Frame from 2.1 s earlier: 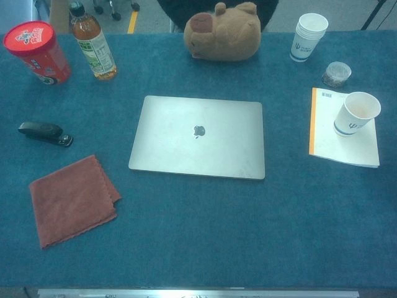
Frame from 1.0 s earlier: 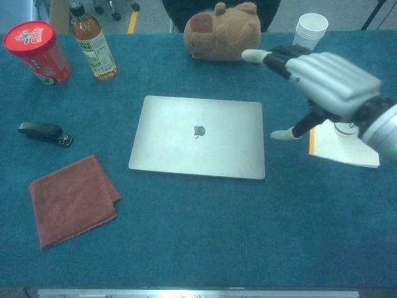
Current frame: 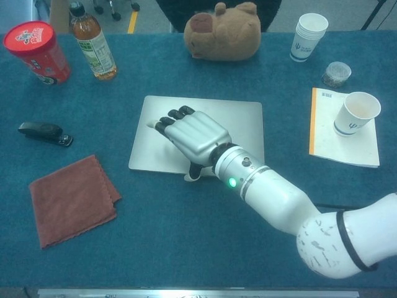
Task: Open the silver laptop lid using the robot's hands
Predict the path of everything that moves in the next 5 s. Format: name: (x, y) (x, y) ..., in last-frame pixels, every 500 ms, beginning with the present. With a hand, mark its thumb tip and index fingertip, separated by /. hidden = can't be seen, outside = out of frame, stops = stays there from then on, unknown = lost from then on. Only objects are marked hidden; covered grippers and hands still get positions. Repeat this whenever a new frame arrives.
silver laptop: (199, 137) (199, 137) (199, 137) (198, 134) (196, 126) (196, 123) (199, 120) (201, 119) stops
left hand: outside outside outside outside outside outside (0, 163)/(30, 131) (34, 165)/(66, 137) (61, 170)/(94, 143) (87, 173)/(119, 148) (102, 175)/(134, 152)
right hand: (185, 178)/(148, 124) (184, 178)/(148, 127) (187, 177)/(153, 128) (186, 172)/(154, 126) (180, 152)/(151, 115) (181, 135)/(151, 97) (185, 121)/(156, 82) (189, 113)/(161, 72) (190, 109)/(162, 68) (190, 106)/(163, 64) (191, 105)/(164, 63)

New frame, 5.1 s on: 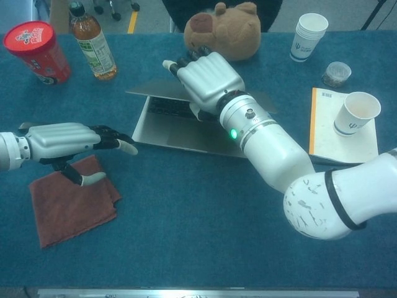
silver laptop: (202, 118) (203, 119) (205, 119) (206, 115) (207, 101) (209, 88) (210, 80) stops
left hand: (104, 175)/(136, 152) (115, 173)/(146, 151) (126, 174)/(156, 153) (127, 176)/(156, 156) (127, 176)/(155, 156) (126, 176)/(155, 156) (125, 175)/(153, 155) (117, 165)/(145, 144) (76, 131)/(104, 104) outside outside
right hand: (191, 105)/(164, 63) (193, 101)/(166, 60) (198, 98)/(170, 56) (206, 83)/(180, 39) (229, 54)/(207, 9) (250, 32)/(233, 0) (263, 20)/(250, 0) (263, 15)/(254, 0) (290, 11)/(286, 0) outside outside

